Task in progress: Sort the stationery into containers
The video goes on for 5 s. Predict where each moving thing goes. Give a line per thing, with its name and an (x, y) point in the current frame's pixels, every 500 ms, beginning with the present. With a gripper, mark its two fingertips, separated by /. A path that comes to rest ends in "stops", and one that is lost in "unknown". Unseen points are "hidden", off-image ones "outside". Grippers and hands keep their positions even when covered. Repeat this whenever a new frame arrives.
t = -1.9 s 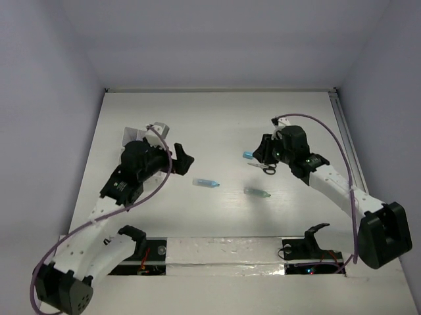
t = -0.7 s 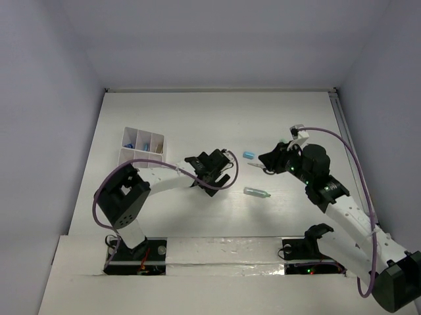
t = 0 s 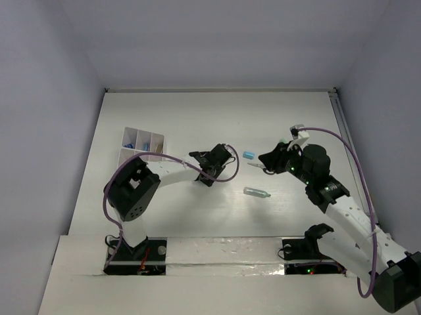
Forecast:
blue highlighter: hidden hidden hidden hidden (211, 175) (208, 172) (207, 171) (210, 164) (214, 153) (215, 149) (213, 149)
blue highlighter cap: (249, 156) (249, 156) (249, 156) (249, 156) (249, 156) (249, 156) (249, 156) (239, 143) (223, 123) (219, 117) (218, 118)
robot's left gripper: (202, 177)/(205, 180) (198, 176)/(207, 181) (205, 179)/(207, 181) (208, 179)/(210, 180) (209, 175)/(211, 176) (208, 171)/(210, 173) (207, 171)/(209, 172) (208, 167)/(210, 169) (214, 152)/(216, 154) (216, 149)/(216, 150) (212, 148)/(213, 149)
robot's right gripper: (258, 156)/(264, 155) (257, 157)/(262, 156) (256, 158)/(263, 157) (248, 163)/(257, 162) (244, 147)/(254, 143) (246, 155)/(254, 149) (245, 156)/(250, 152) (236, 137)/(240, 135) (216, 110)/(217, 109) (218, 113)/(216, 113) (219, 113)/(217, 113)

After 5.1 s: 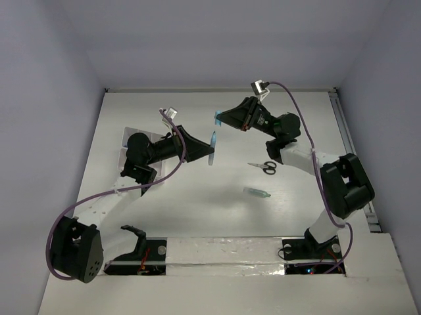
blue highlighter: (212, 148) (212, 148) (212, 148) (211, 147) (211, 149) (211, 149) (209, 148) (205, 147) (205, 147) (192, 165) (186, 159)
blue highlighter cap: (218, 118) (212, 123) (214, 125) (212, 127) (212, 131) (213, 133) (215, 133) (212, 131) (209, 131) hidden (184, 143)
robot's left gripper: (212, 148)/(213, 149) (212, 148)/(212, 149) (211, 148)/(212, 149) (211, 147)/(211, 148) (210, 147)/(210, 148) (210, 149)/(210, 150) (210, 147)/(209, 148) (205, 144)/(205, 145) (204, 144)/(204, 146) (199, 138)/(200, 146) (156, 126)/(175, 130)
robot's right gripper: (217, 114)/(216, 114) (212, 120)/(210, 120) (213, 121)/(211, 120) (212, 124)/(210, 123) (211, 130)/(209, 129) (213, 133)/(212, 132) (213, 135)/(212, 132) (211, 134)/(210, 130) (206, 135)/(206, 131) (188, 149)/(189, 146) (183, 141)/(183, 139)

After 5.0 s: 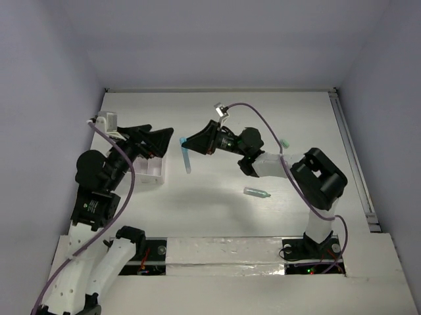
blue highlighter: (186, 158) hidden hidden hidden hidden hidden (145, 173) (145, 173) (145, 173) (145, 173) hidden
blue highlighter cap: (184, 143) (155, 135) (139, 141) (138, 142) hidden hidden (145, 171) (145, 171) (145, 171) (145, 171) hidden
robot's left gripper: (152, 124)/(172, 127) (137, 136)/(160, 136) (136, 138)/(159, 138) (136, 137)/(159, 138) (135, 137)/(159, 137) (162, 136)/(183, 138) (230, 170)/(240, 178) (252, 180)/(261, 199) (253, 180)/(260, 197) (254, 188)/(255, 191) (239, 188)/(241, 191)
robot's right gripper: (182, 142)/(182, 140) (154, 134)/(154, 132) (136, 141)/(137, 140) (135, 143)/(136, 142) (141, 152)/(144, 149) (205, 123)/(208, 122) (248, 129)/(254, 127) (277, 140)/(288, 138) (277, 144)/(290, 143) (273, 144)/(286, 143) (268, 144)/(282, 145)

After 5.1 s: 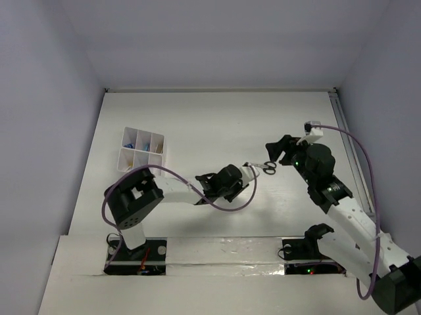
green highlighter cap: hidden (284, 143) (284, 143) (284, 143) (282, 144) (282, 144) hidden hidden hidden (280, 140) (254, 136)
robot's left gripper: (234, 188)/(236, 190) (228, 169)/(231, 170) stops
robot's right gripper: (268, 142)/(282, 143) (285, 146)/(291, 149) (282, 140)/(293, 149) (280, 134)/(288, 141) (250, 137)/(258, 139) (264, 135)/(276, 139) (274, 144)/(285, 151) (276, 140)/(286, 148) (276, 132)/(286, 139) (278, 135)/(284, 139) (278, 138)/(280, 140)

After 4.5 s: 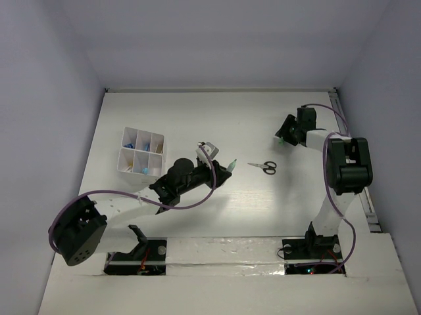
green highlighter: (228, 171) (225, 167) (222, 164) (208, 159) (207, 159) (207, 159) (205, 159) (204, 161) (204, 163) (204, 166) (203, 174)
green highlighter cap: (282, 140) (256, 136) (231, 132) (215, 139) (212, 140) (211, 141) (206, 144) (205, 146) (205, 148) (205, 152) (205, 161)
robot's left gripper: (227, 170)/(229, 172) (227, 170)/(229, 172) (219, 164)/(222, 165) (206, 159)/(209, 160) (206, 159)/(209, 160) (206, 158)/(208, 159) (203, 157)/(205, 158) (201, 158)/(204, 159) (201, 159)/(203, 159) (201, 162)/(204, 163) (201, 170)/(204, 171)
robot's right gripper: (277, 134)/(285, 139) (278, 138)/(281, 140) (231, 125)/(234, 126) (212, 134)/(215, 134) (212, 134)/(215, 135) (210, 136)/(213, 137) (206, 138)/(209, 139) (204, 142)/(207, 142) (202, 145)/(206, 145) (203, 149)/(207, 149) (205, 160)/(208, 160)

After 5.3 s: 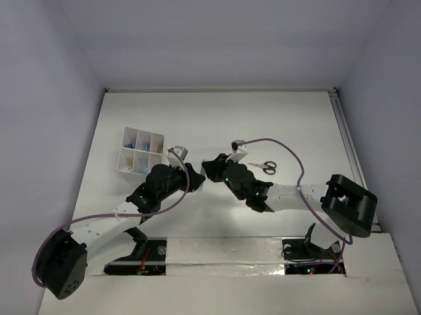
green highlighter: (201, 179) (200, 181) (198, 183) (186, 168) (175, 153) hidden hidden hidden (144, 169) stops
green highlighter cap: (205, 166) (204, 170) (203, 174) (189, 157) (176, 140) hidden hidden hidden (144, 167) stops
robot's left gripper: (199, 174)/(202, 174) (196, 179)/(199, 179) (195, 180)/(198, 181) (171, 146)/(190, 148) (156, 138)/(174, 139) (139, 144)/(158, 146) (134, 151)/(155, 152) (139, 149)/(161, 152) (190, 148)/(208, 154) (254, 159)/(266, 169) (276, 173)/(281, 181)
robot's right gripper: (203, 165)/(207, 165) (202, 172)/(205, 172) (201, 173)/(205, 174) (215, 147)/(219, 147) (181, 133)/(185, 133) (143, 134)/(147, 133) (137, 142)/(140, 140) (140, 143)/(155, 136) (243, 118)/(259, 121) (282, 133)/(302, 139) (294, 139)/(316, 145)

